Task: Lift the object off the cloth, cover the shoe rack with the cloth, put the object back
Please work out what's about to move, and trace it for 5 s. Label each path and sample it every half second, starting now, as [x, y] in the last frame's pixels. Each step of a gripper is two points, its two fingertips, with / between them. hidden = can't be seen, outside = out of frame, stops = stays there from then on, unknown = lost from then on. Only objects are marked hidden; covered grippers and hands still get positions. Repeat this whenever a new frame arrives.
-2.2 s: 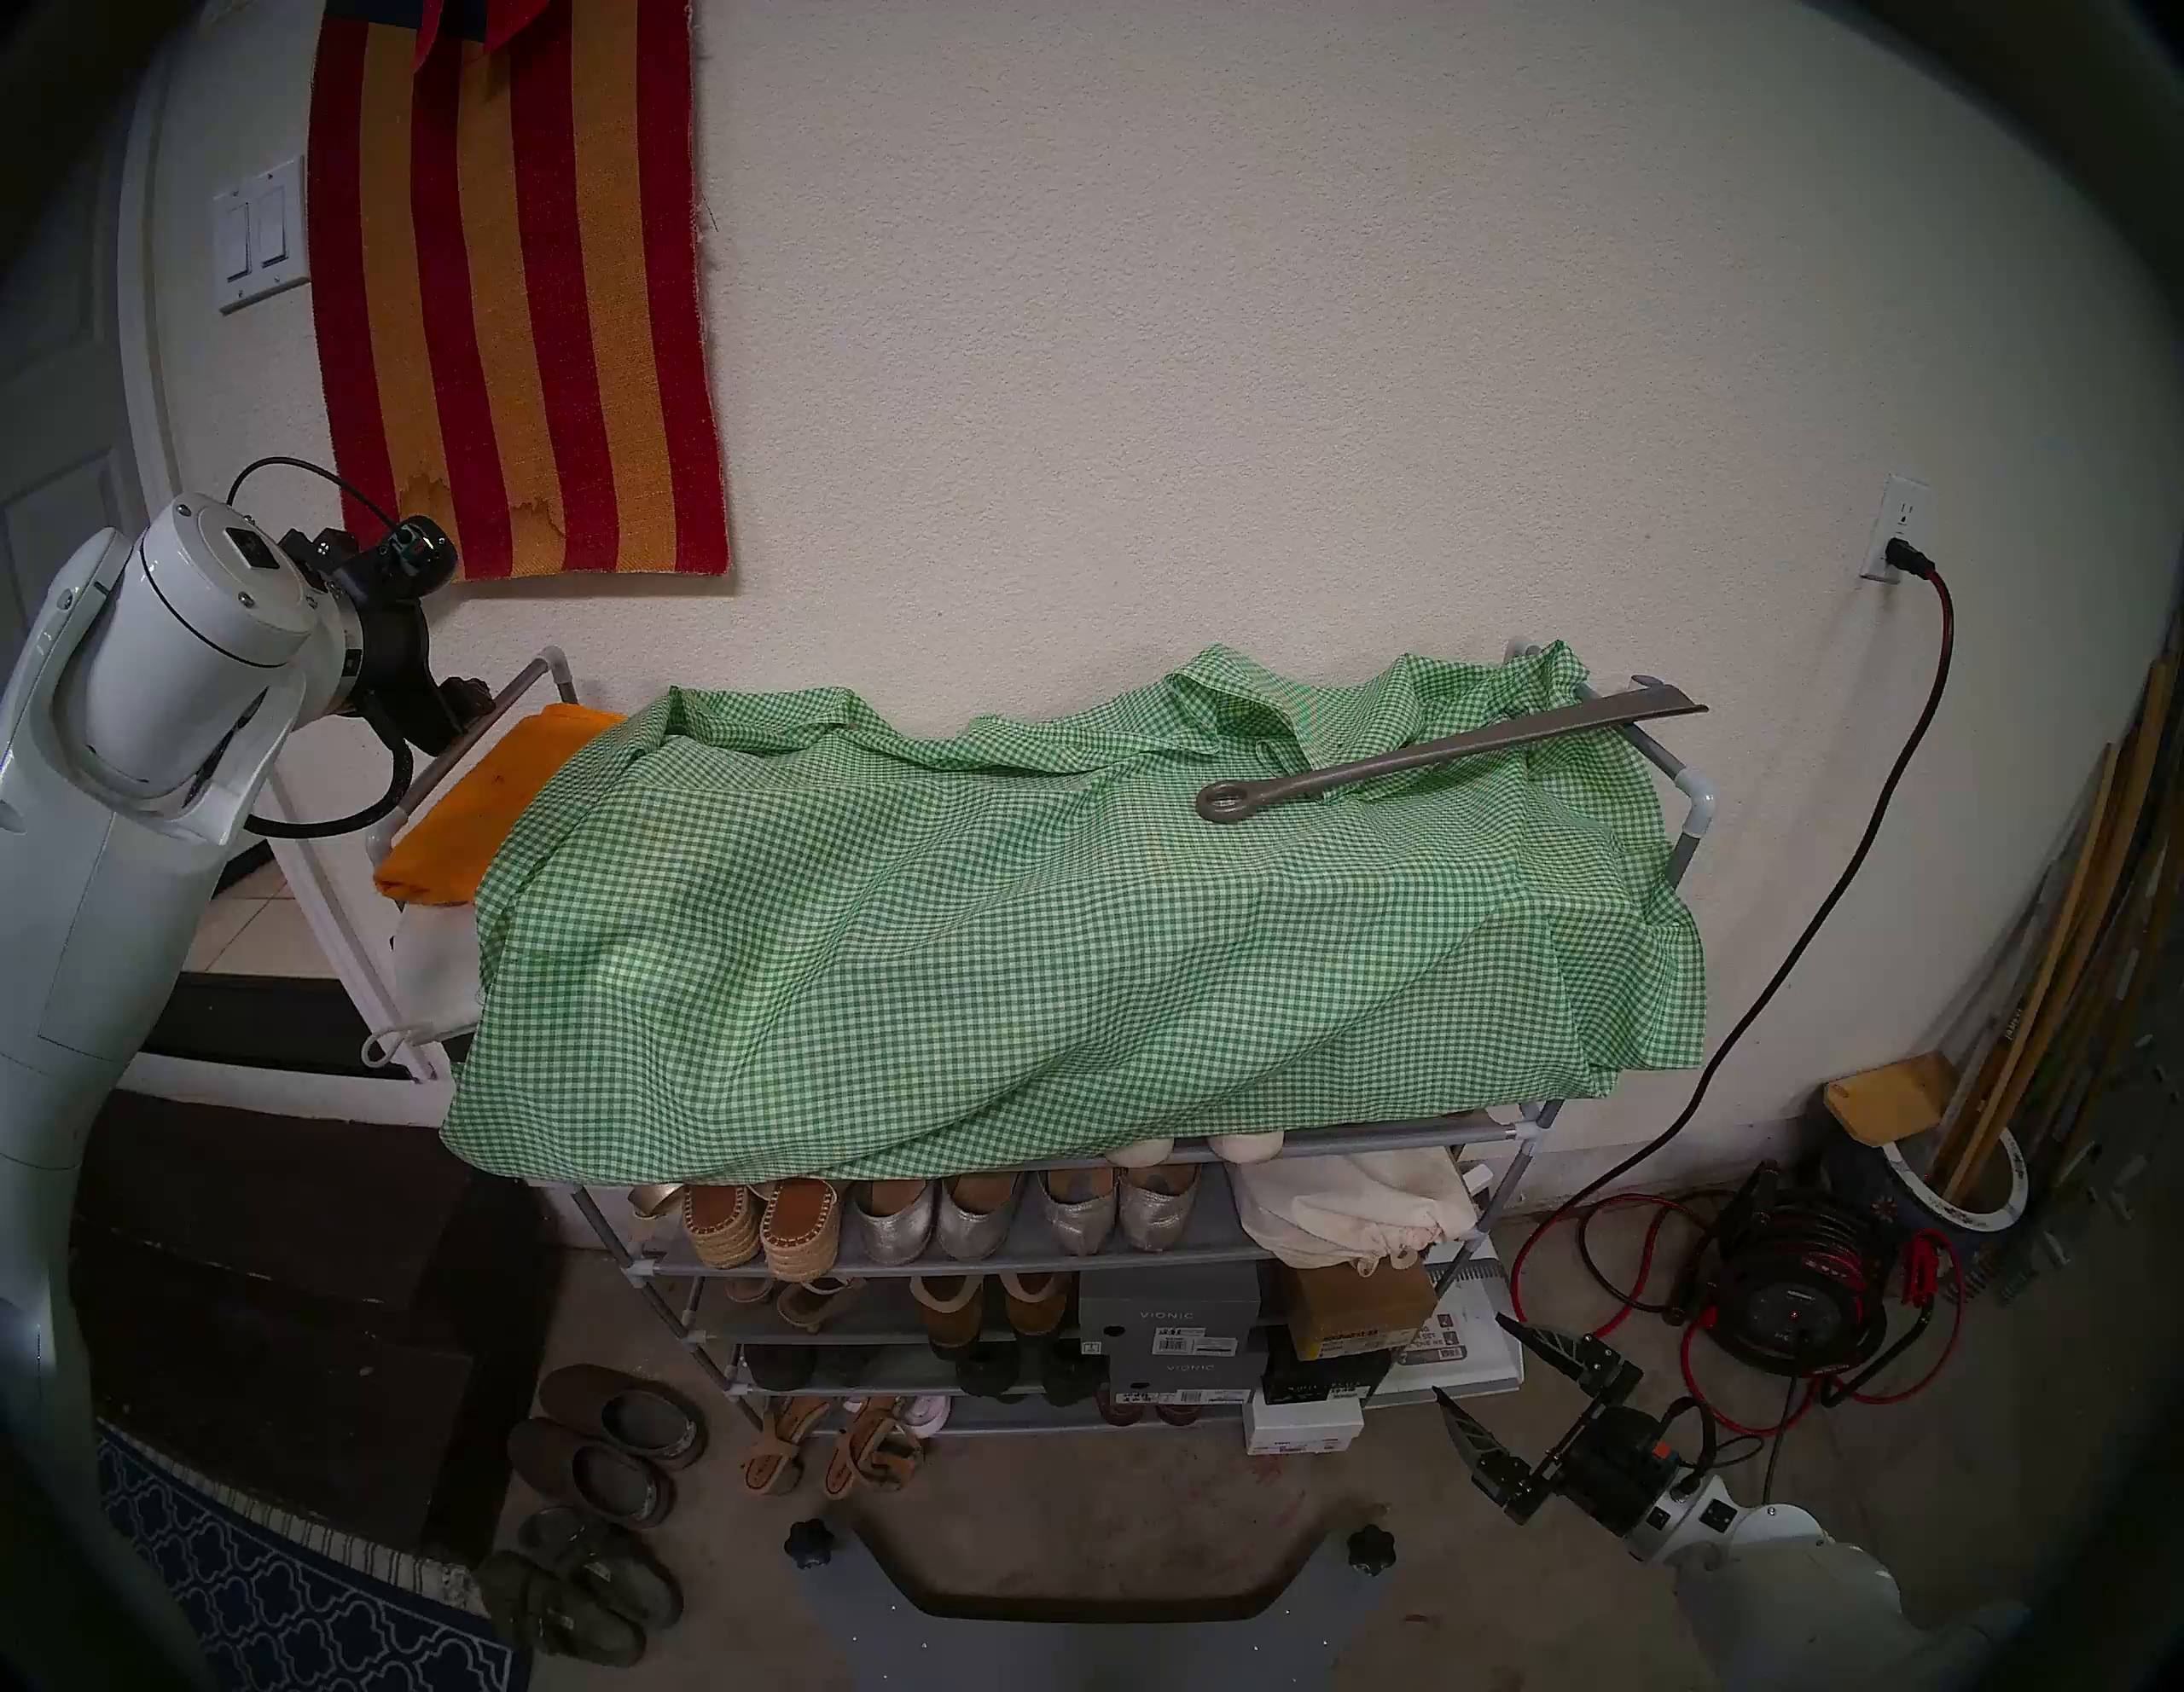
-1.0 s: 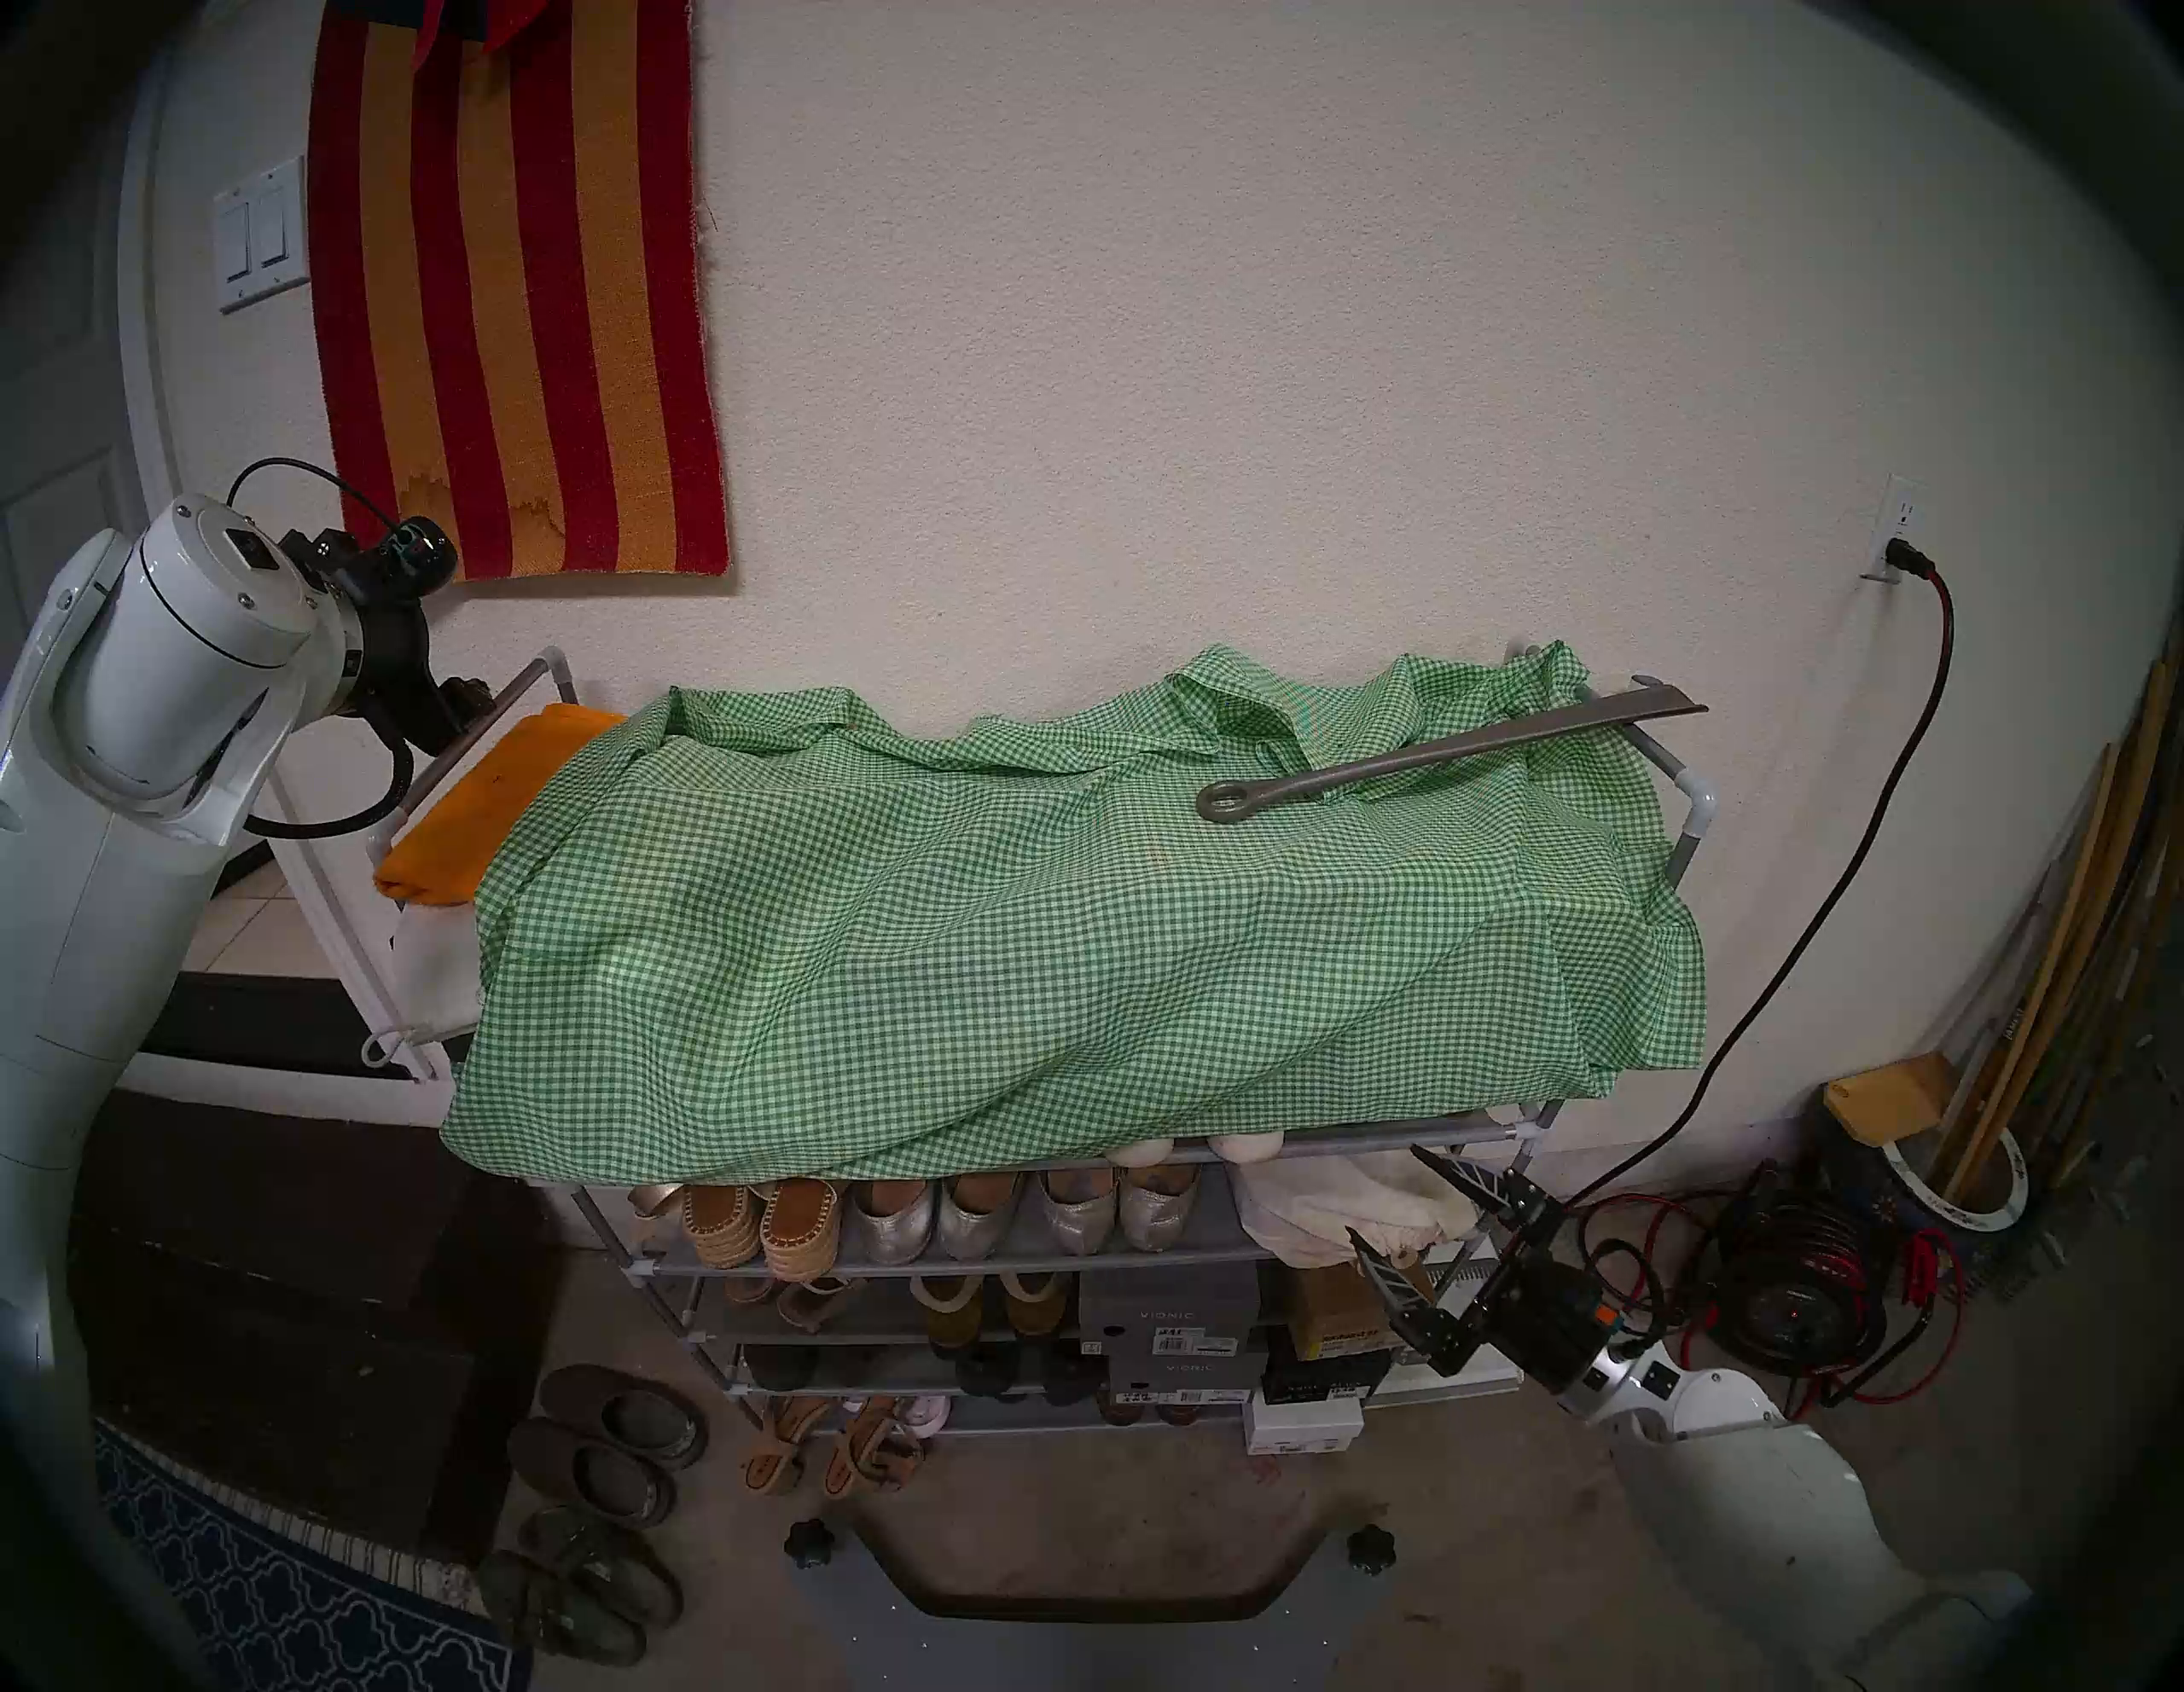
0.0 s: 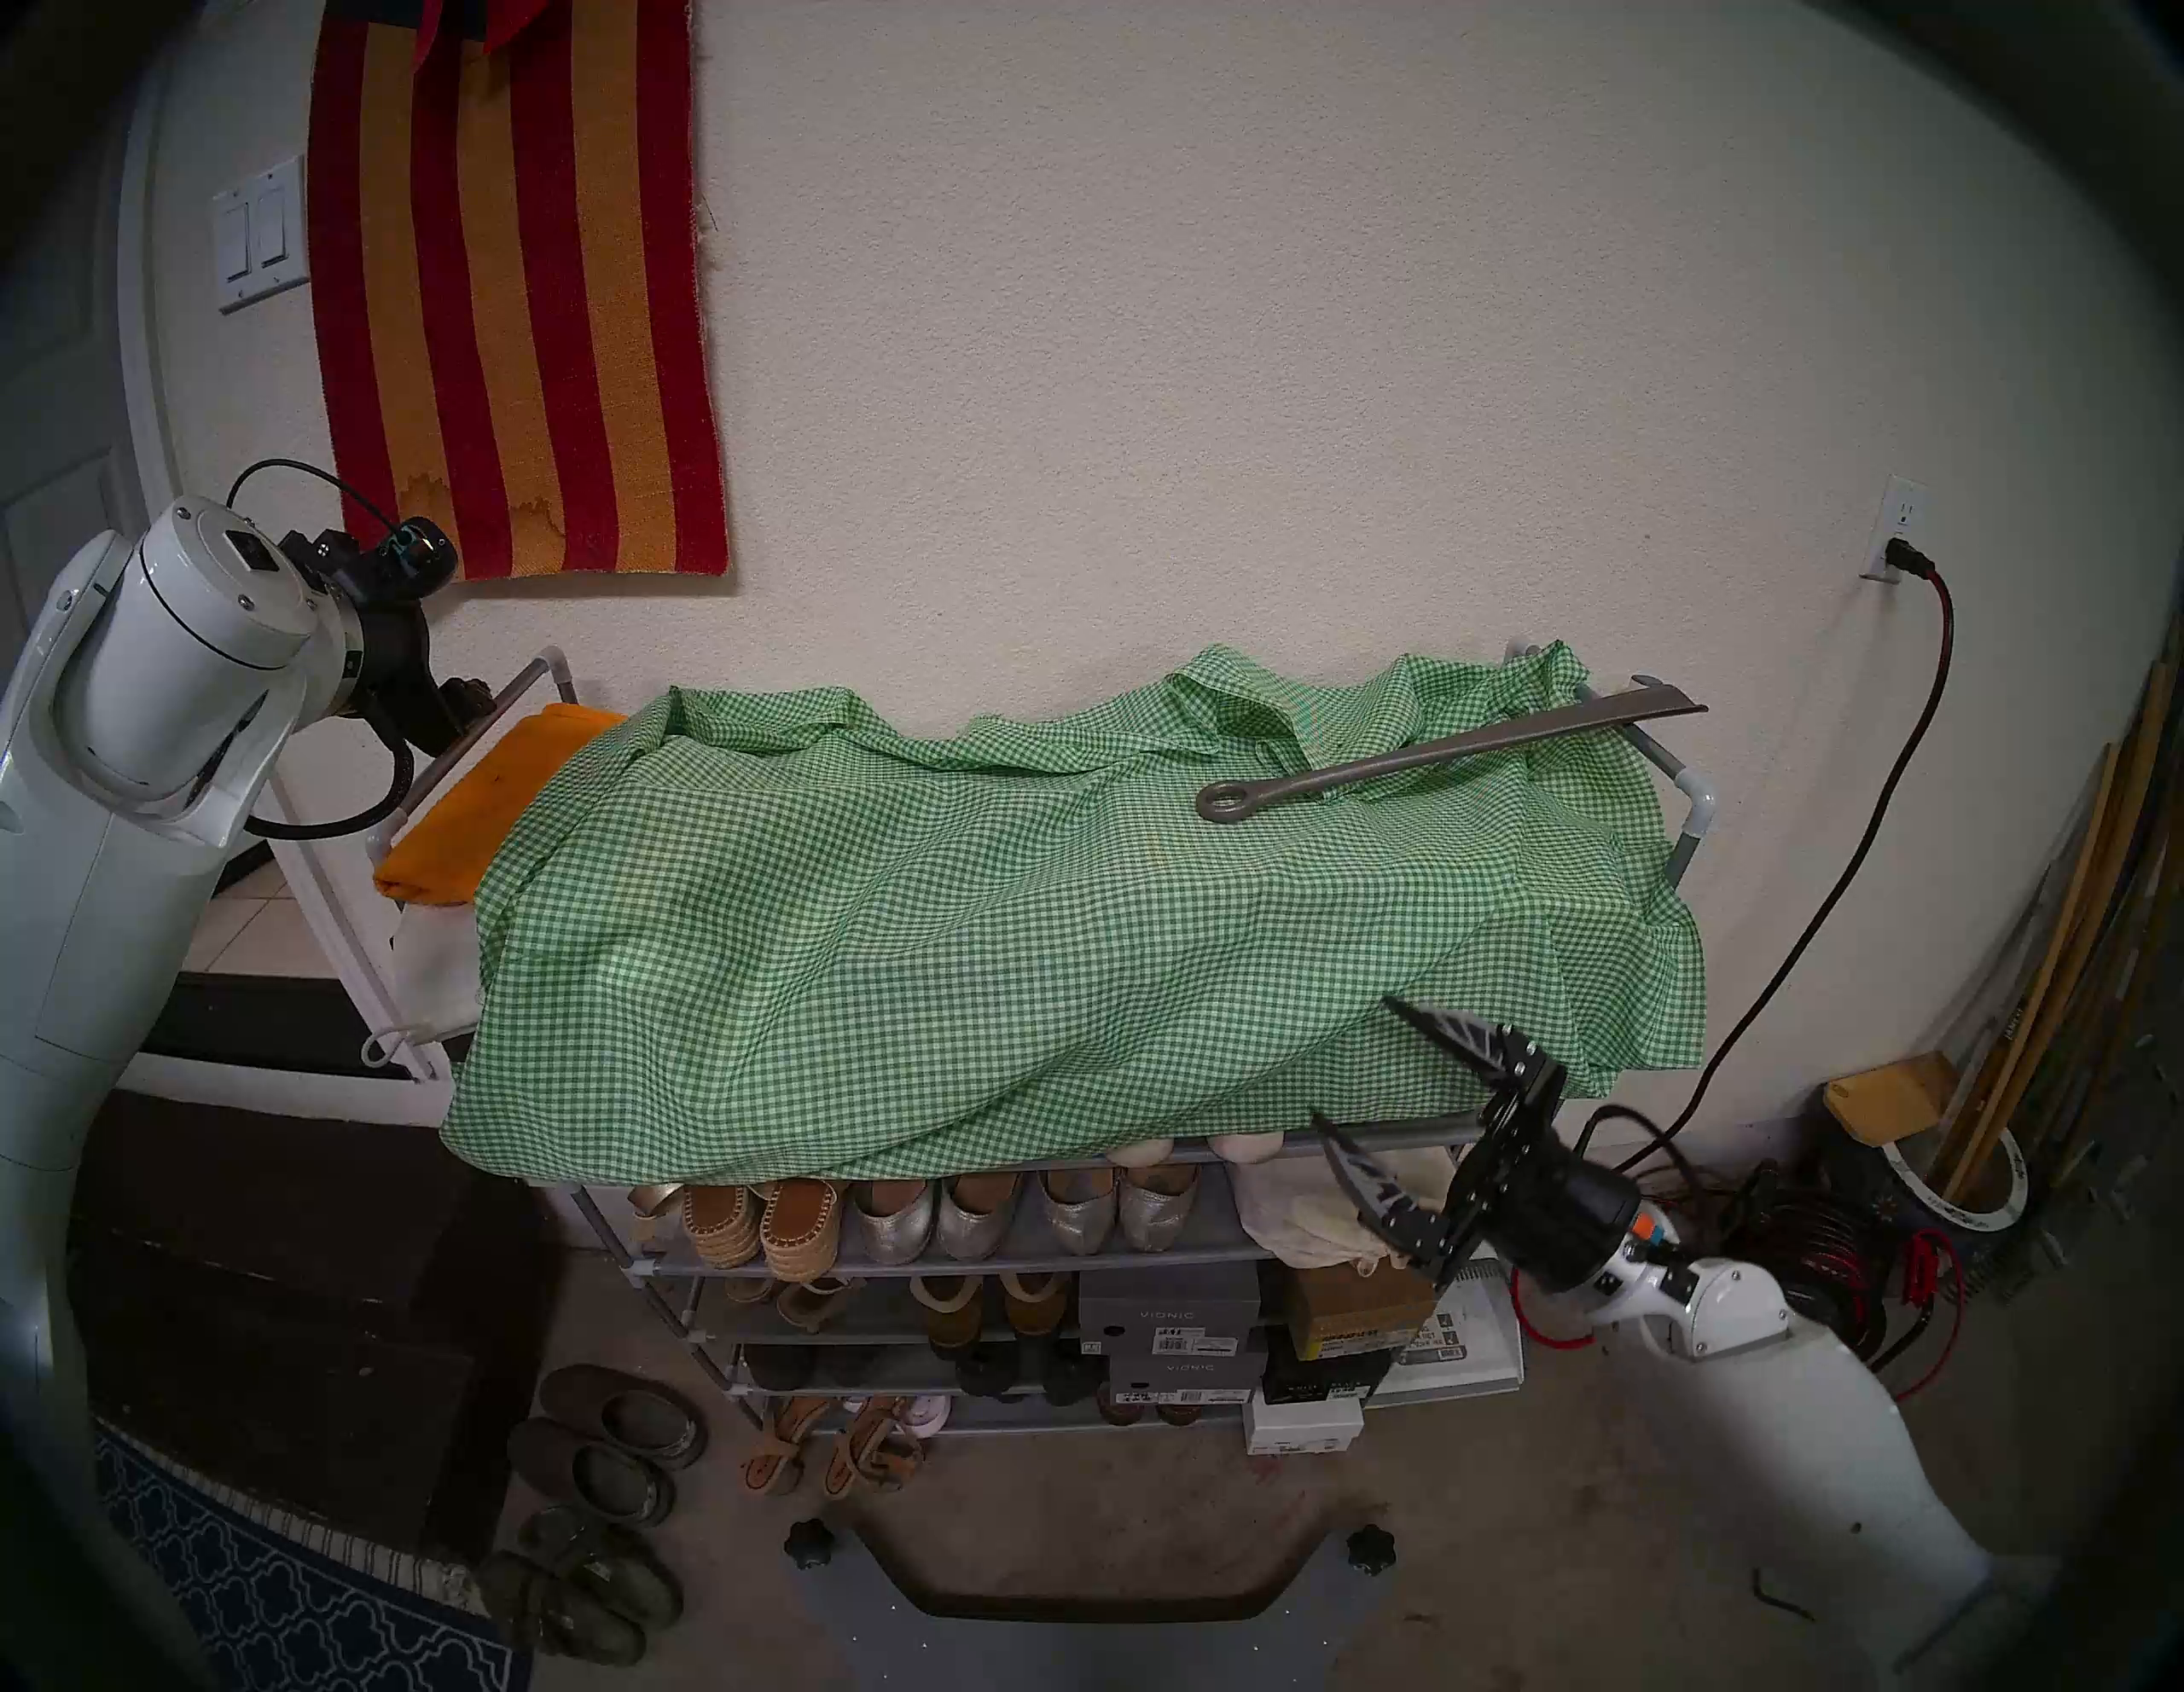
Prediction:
robot's right gripper: [1388, 1002]/[1317, 1109] [1537, 685]/[1429, 819] [1653, 462]/[1503, 677] [1558, 581]/[1494, 807] [1472, 643]/[1455, 823] [1438, 695]/[1431, 839] [1478, 573]/[1447, 720] [1478, 525]/[1431, 684] [1438, 616]/[1427, 747] [1473, 619]/[1475, 732] [1479, 628]/[1485, 740]

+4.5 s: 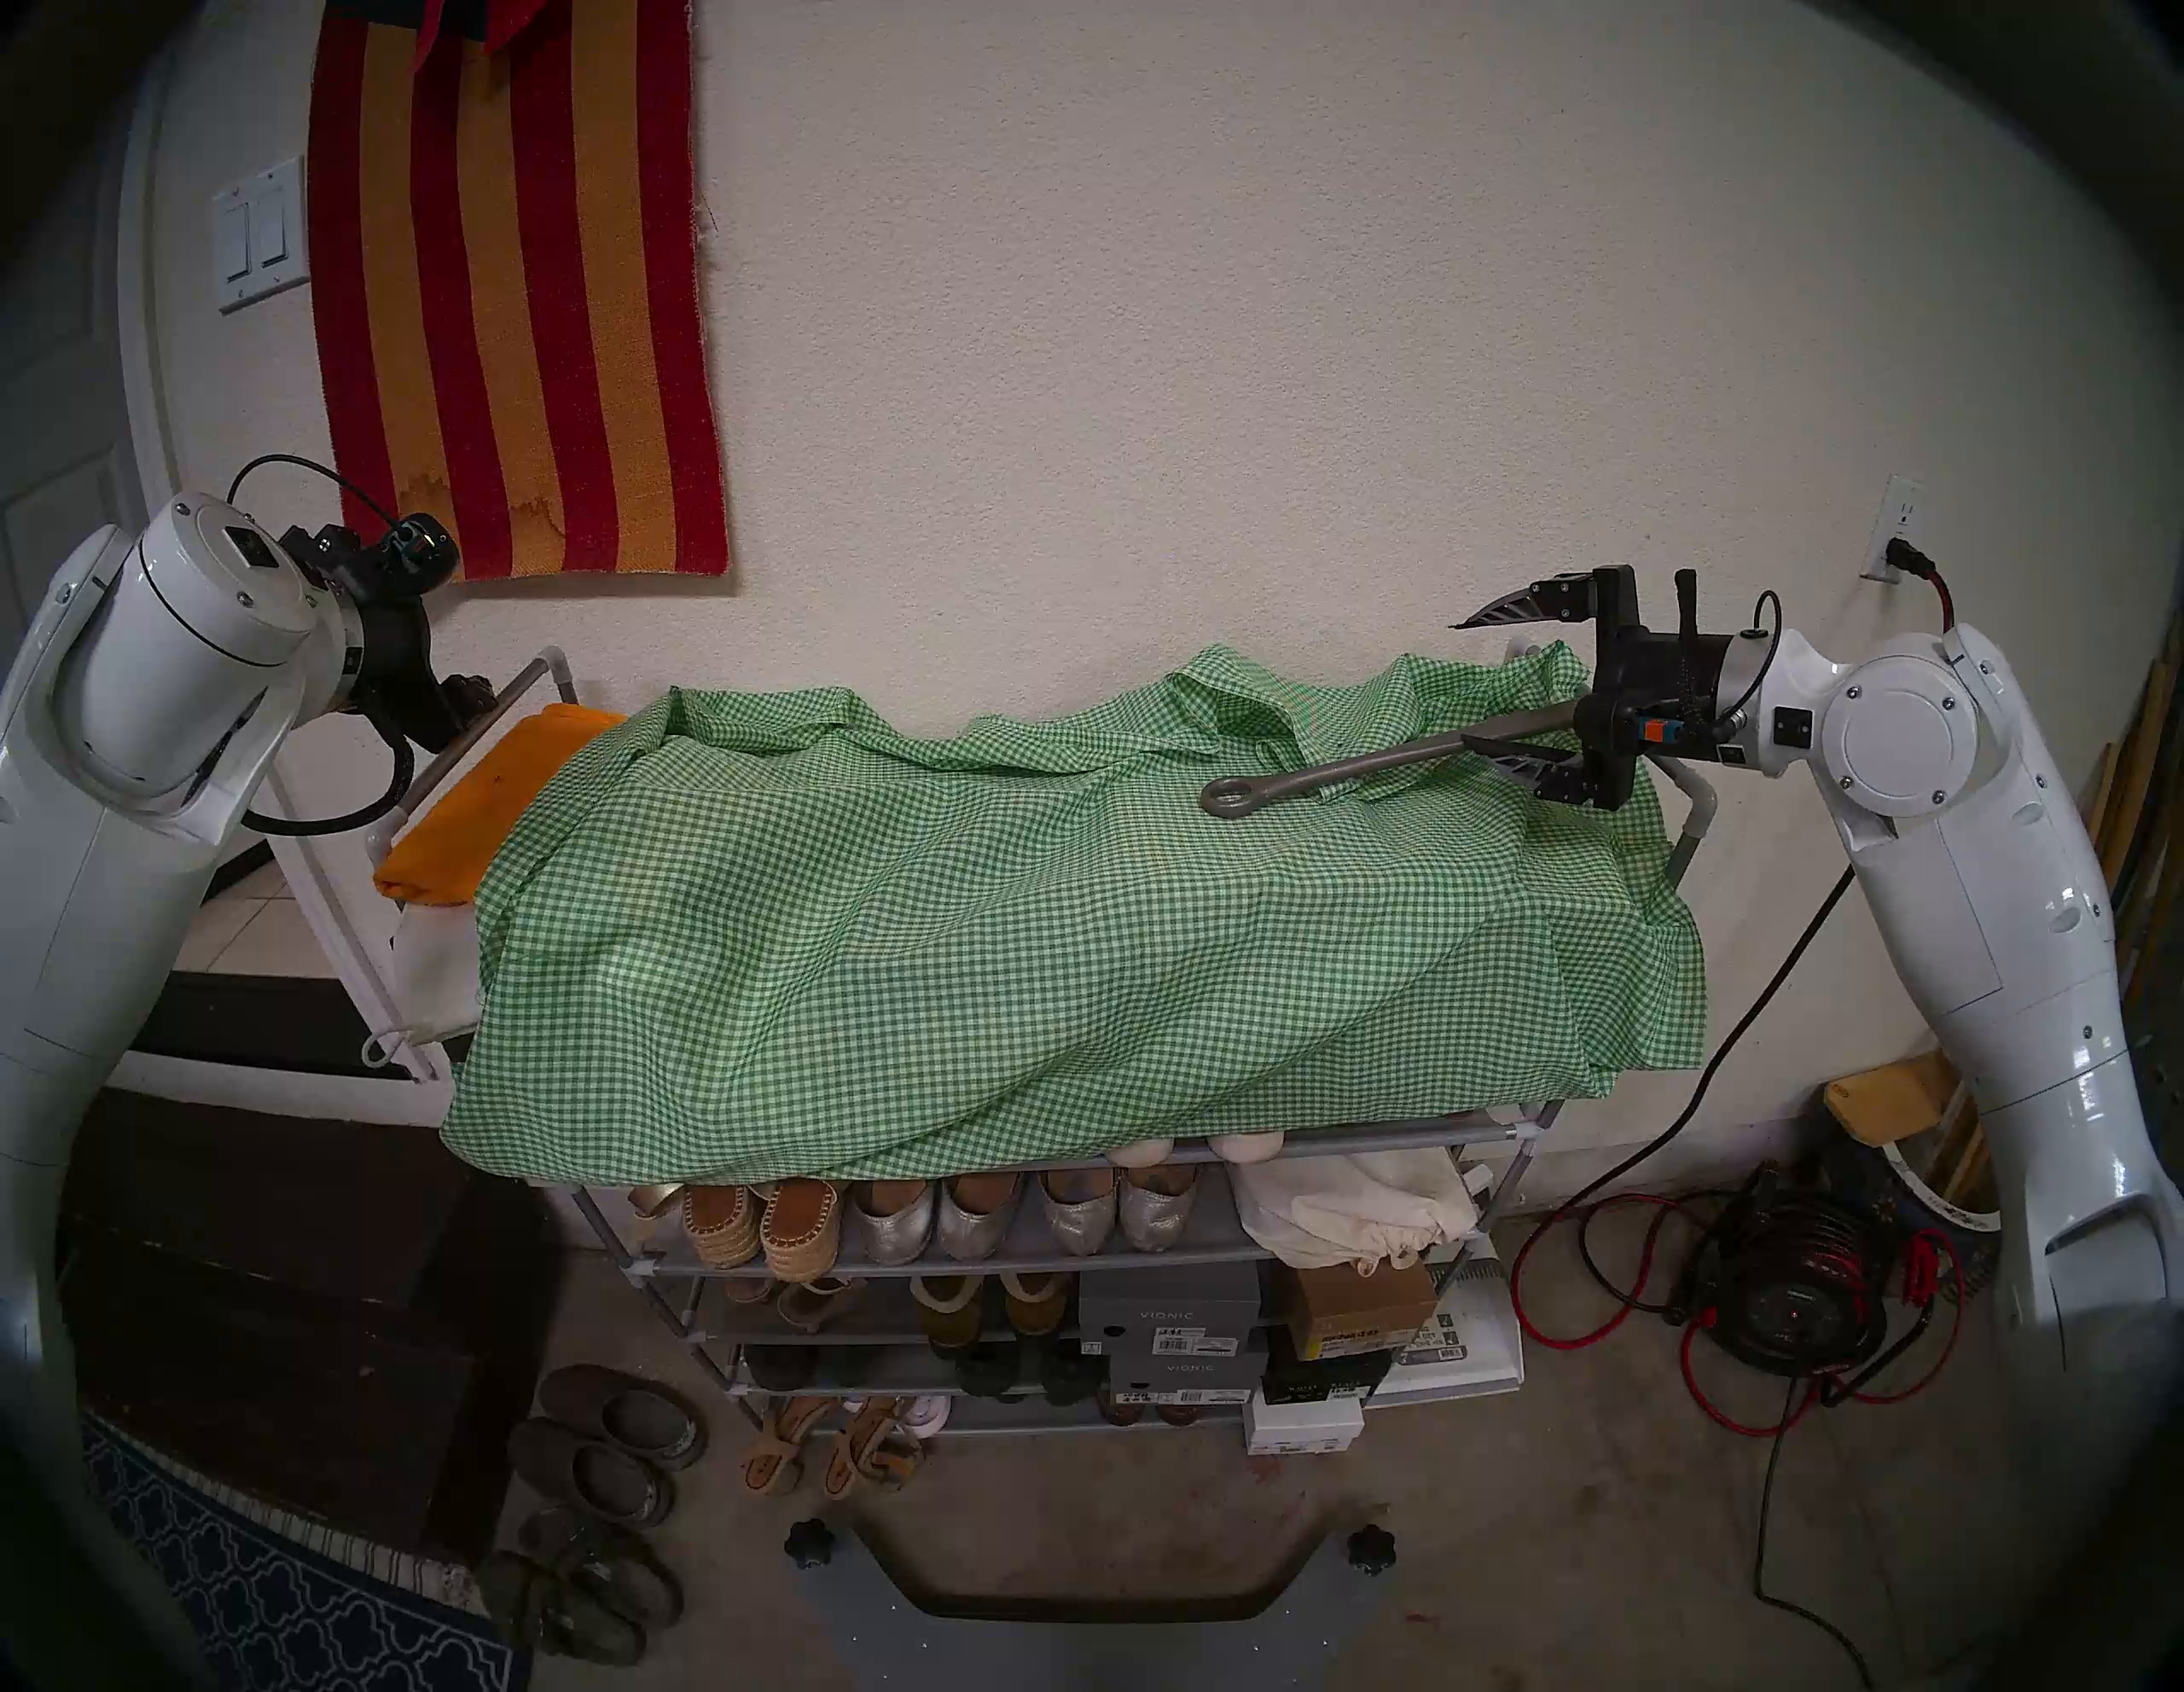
long gray shoehorn: [1454, 740] [1456, 738] [1457, 737] [1454, 734] [1445, 703] [1469, 602] [1562, 507] [1665, 474] [1730, 482] [1770, 489] [1792, 482]
robot's right gripper: [1473, 619]/[1475, 732] [1479, 628]/[1485, 740] [1490, 649]/[1498, 758] [1461, 669]/[1469, 773] [1461, 686]/[1461, 695] [1513, 582]/[1511, 590] [1622, 517]/[1616, 524] [1749, 499]/[1742, 504] [1774, 527]/[1768, 533] [1823, 544]/[1816, 548] [1839, 536]/[1833, 539]

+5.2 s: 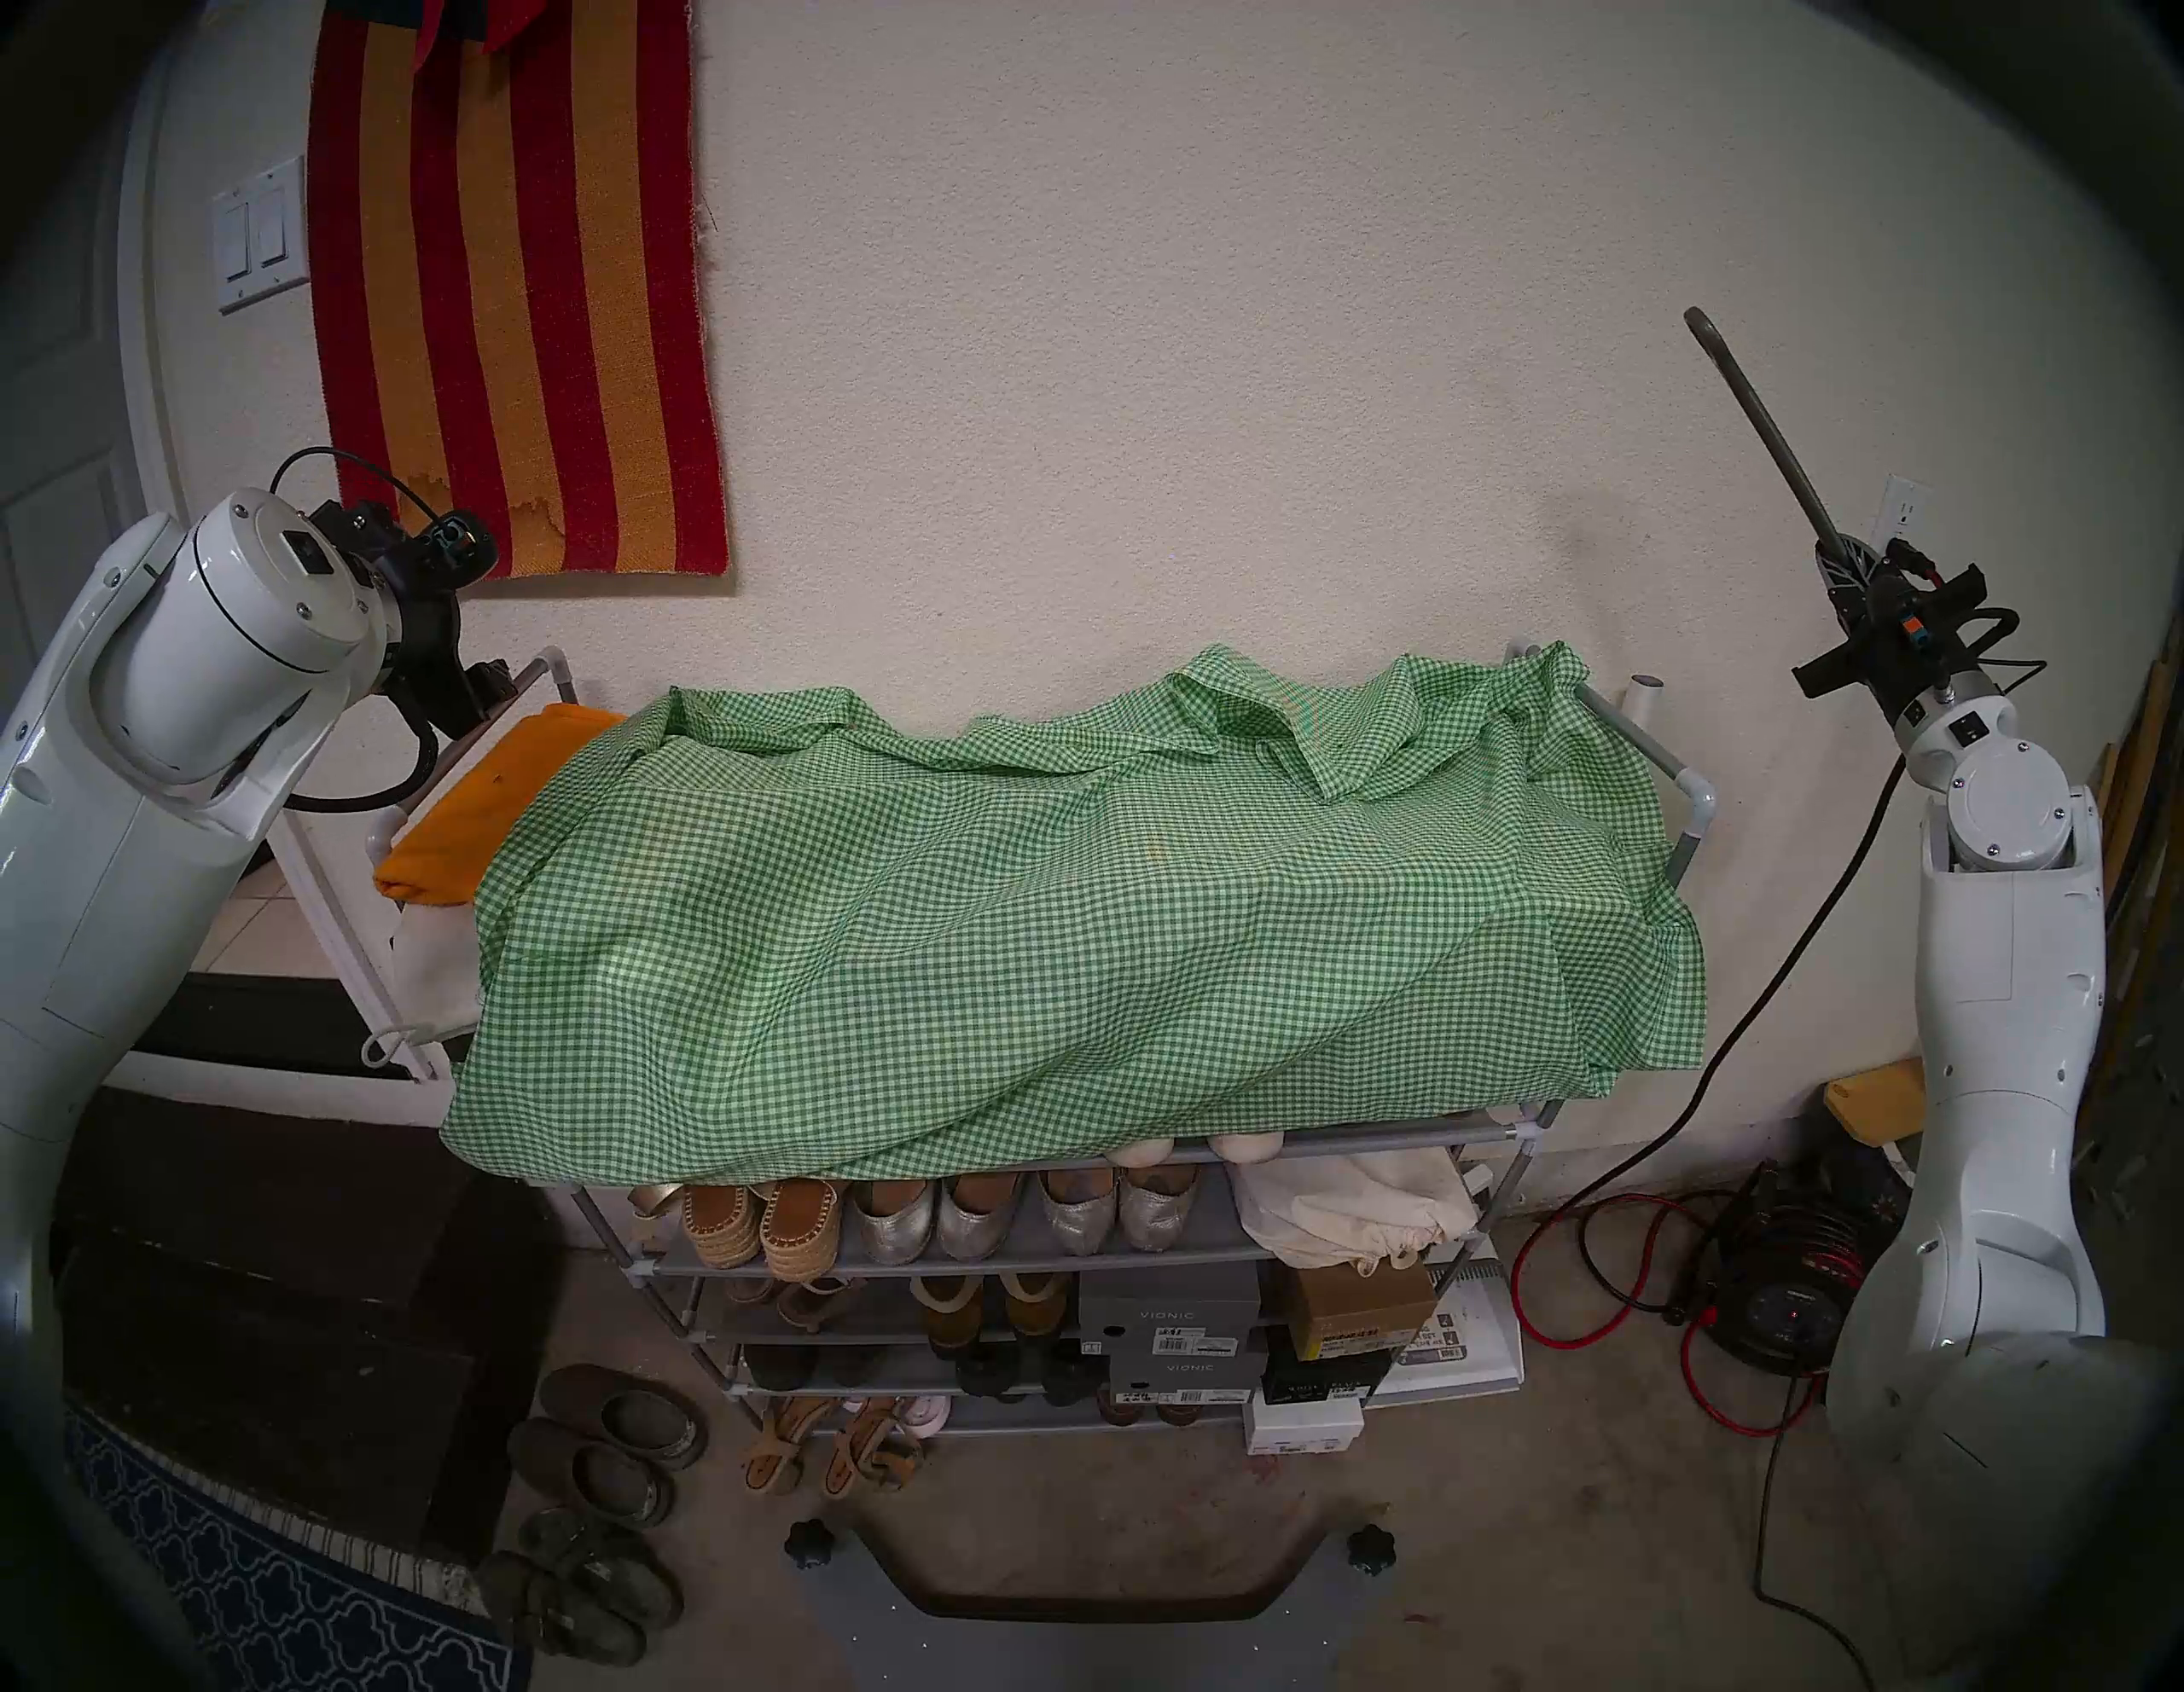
robot's left gripper: [416, 556]/[489, 653] [520, 534]/[581, 640] [657, 467]/[717, 580] [821, 545]/[867, 657] [909, 533]/[954, 647] [1035, 506]/[1078, 628] [1119, 504]/[1156, 626] [1170, 540]/[1202, 654] [1202, 609]/[1227, 716] [1177, 585]/[1203, 686] [1196, 595]/[1222, 693]

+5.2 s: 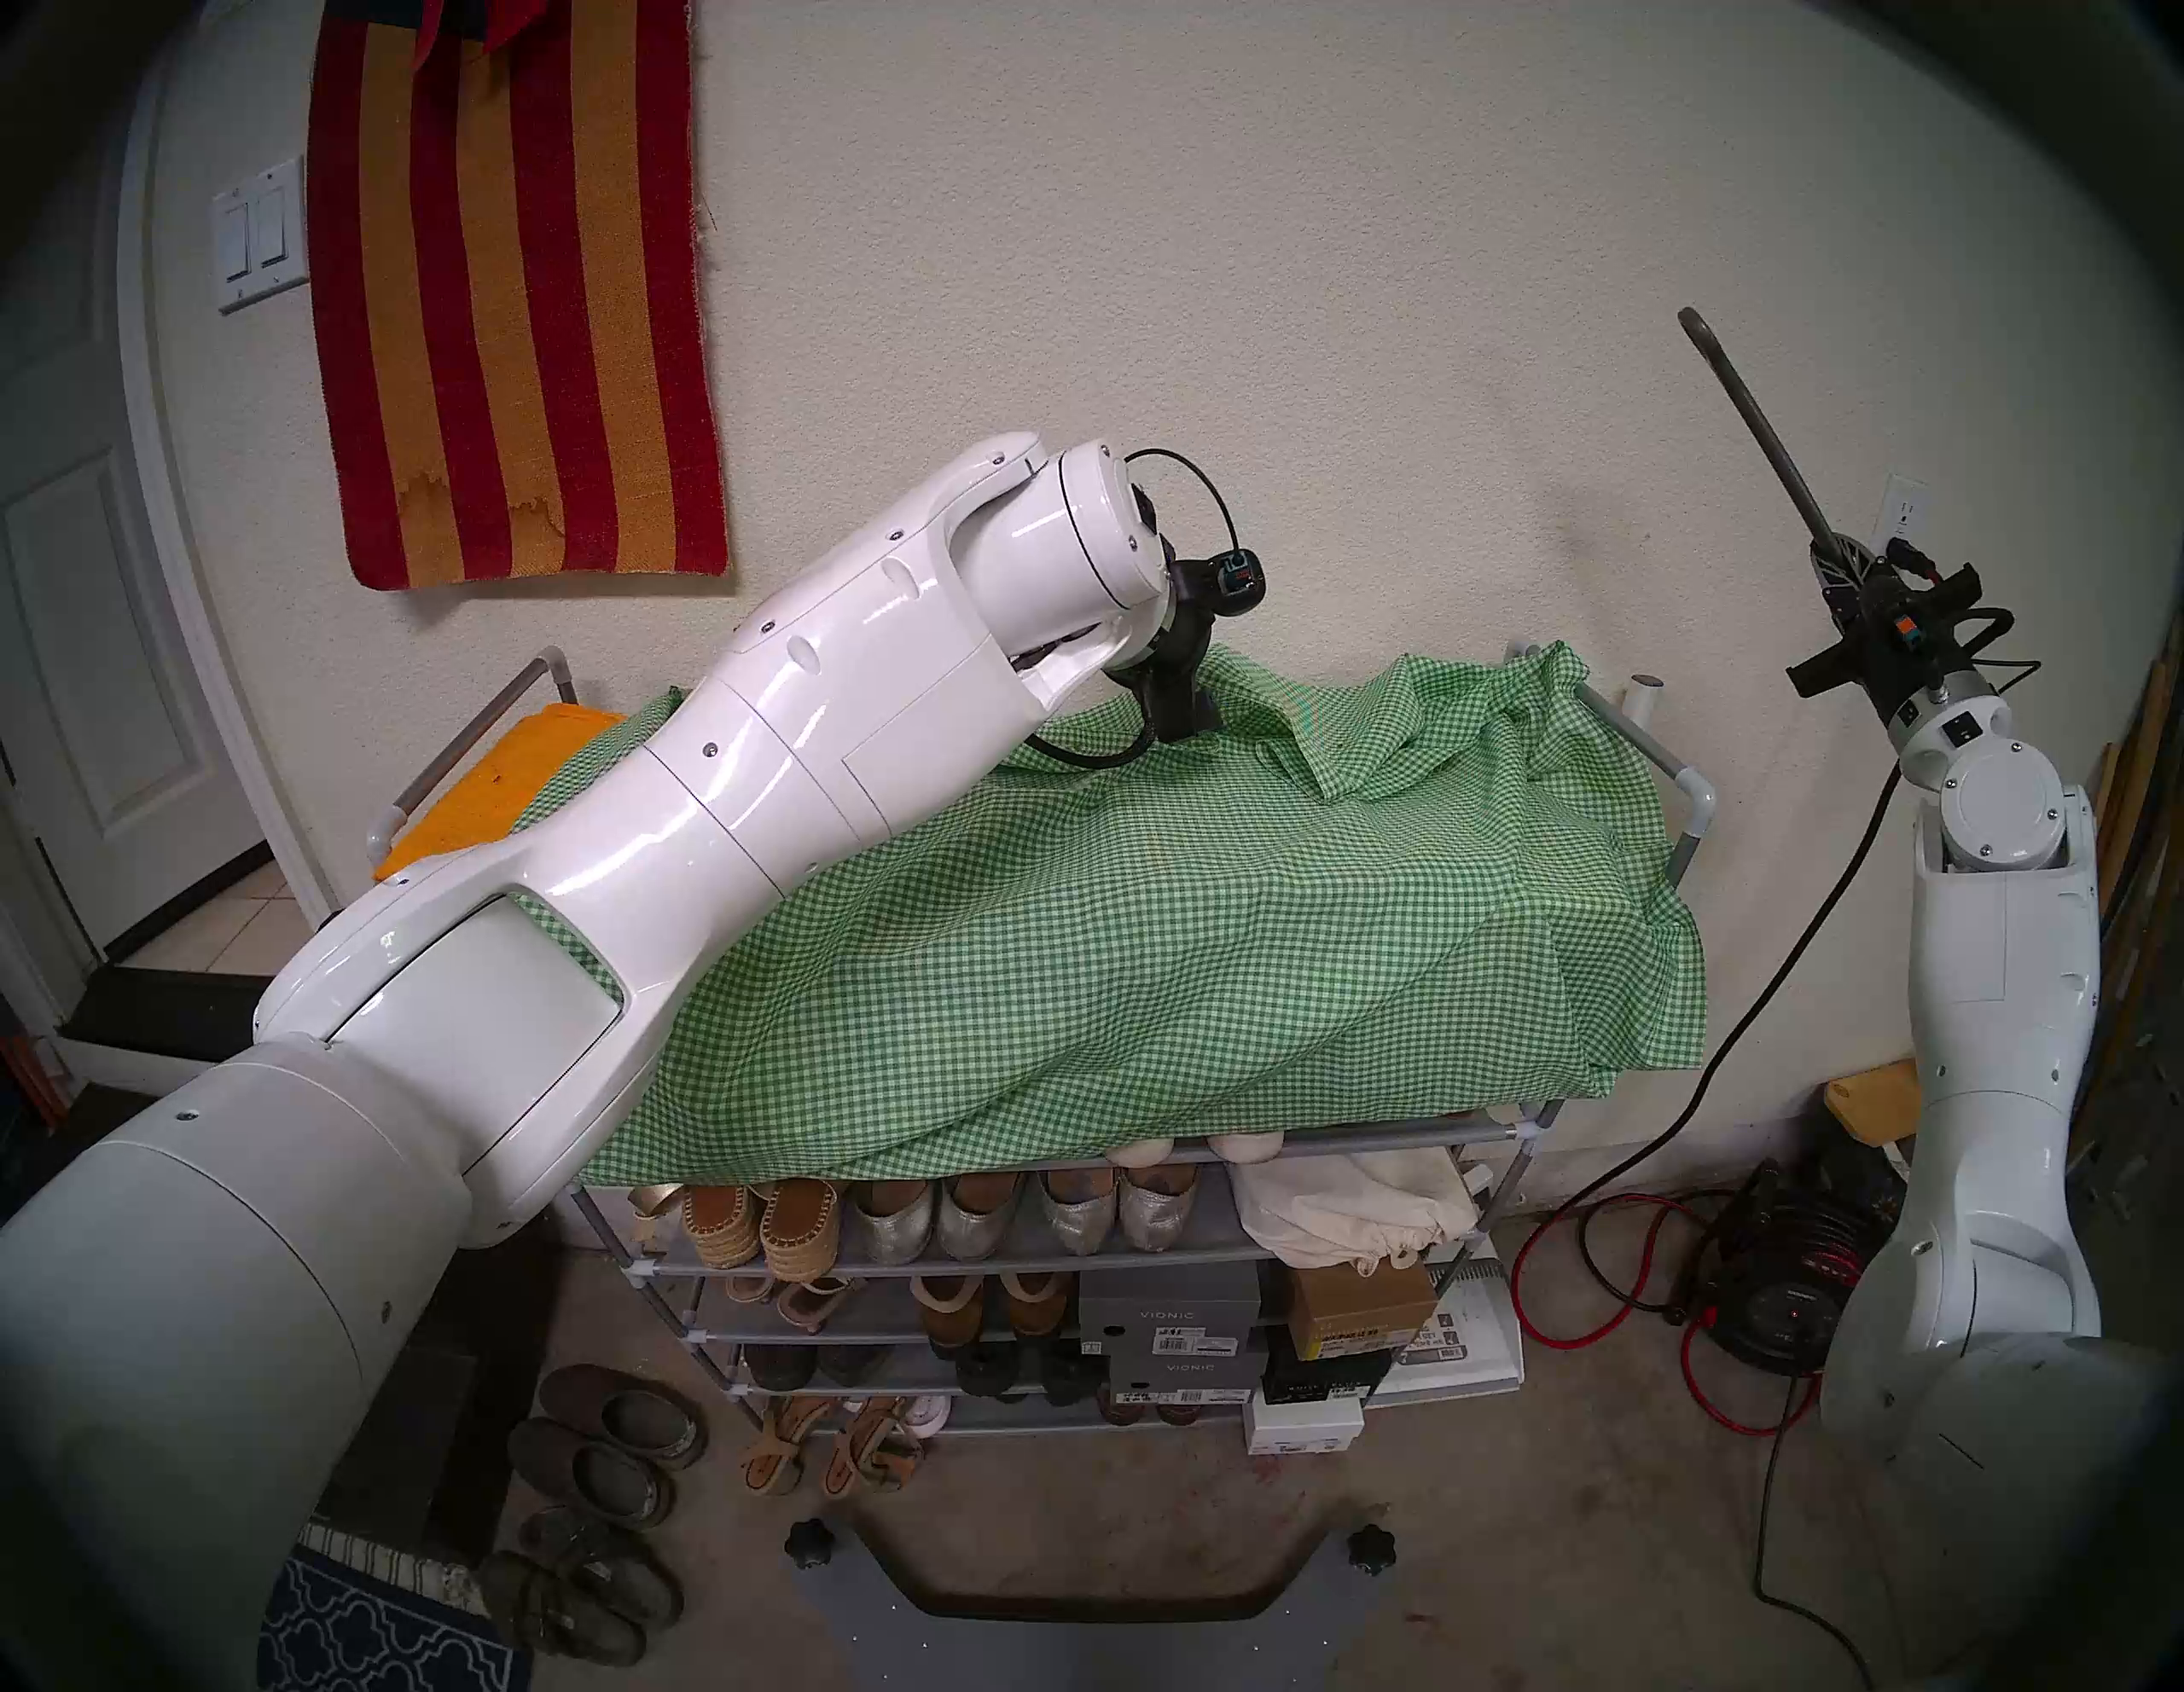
green checkered cloth: [1071, 928] [1071, 925] [1071, 921] [1078, 890] [1071, 863] [1057, 850] [1049, 852] [1054, 876] [1058, 901] [1056, 950] [1053, 1013]
robot's left gripper: [1188, 605]/[1215, 700] [1171, 616]/[1198, 706] [1215, 635]/[1216, 638] [1205, 490]/[1206, 494] [1089, 367]/[1091, 372] [962, 321]/[964, 326] [975, 221]/[977, 227] [957, 250]/[960, 255] [1241, 438]/[1241, 446] [1215, 613]/[1215, 621] [1210, 1117]/[1209, 1124]

